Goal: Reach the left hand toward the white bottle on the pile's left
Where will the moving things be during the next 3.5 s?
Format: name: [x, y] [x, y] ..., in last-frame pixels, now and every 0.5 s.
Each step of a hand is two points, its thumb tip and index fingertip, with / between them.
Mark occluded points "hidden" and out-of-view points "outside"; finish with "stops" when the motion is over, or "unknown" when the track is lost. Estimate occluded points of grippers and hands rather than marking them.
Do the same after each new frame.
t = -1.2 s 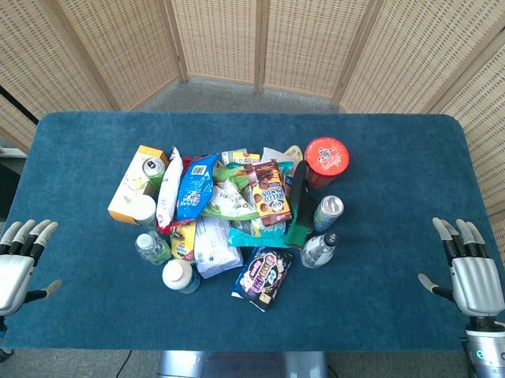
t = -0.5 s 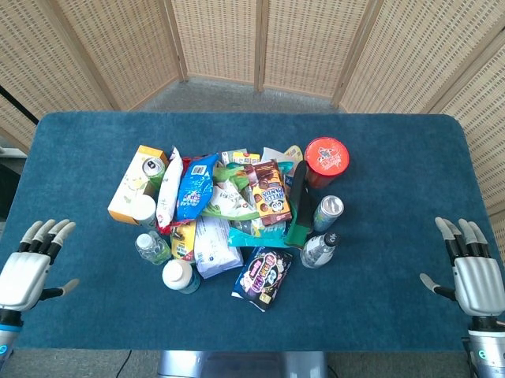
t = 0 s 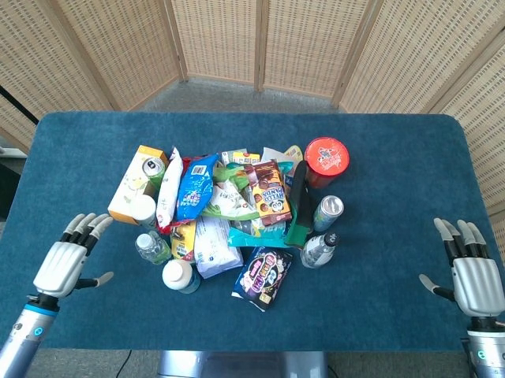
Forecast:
white bottle with colorful label: [145, 213] [145, 213] [145, 213] [145, 213] [145, 213] [145, 212] [139, 202] [133, 163]
white snack bag: [169, 189] [169, 189] [169, 189] [169, 189] [169, 189] [169, 190] [175, 184] [207, 145]
left robot hand: [113, 274]/[112, 218] [124, 265]/[129, 210] [121, 238]/[131, 185] [137, 228]/[148, 179] [138, 234]/[153, 186] [142, 233]/[156, 191] [142, 218]/[145, 183] [137, 183]/[135, 143]

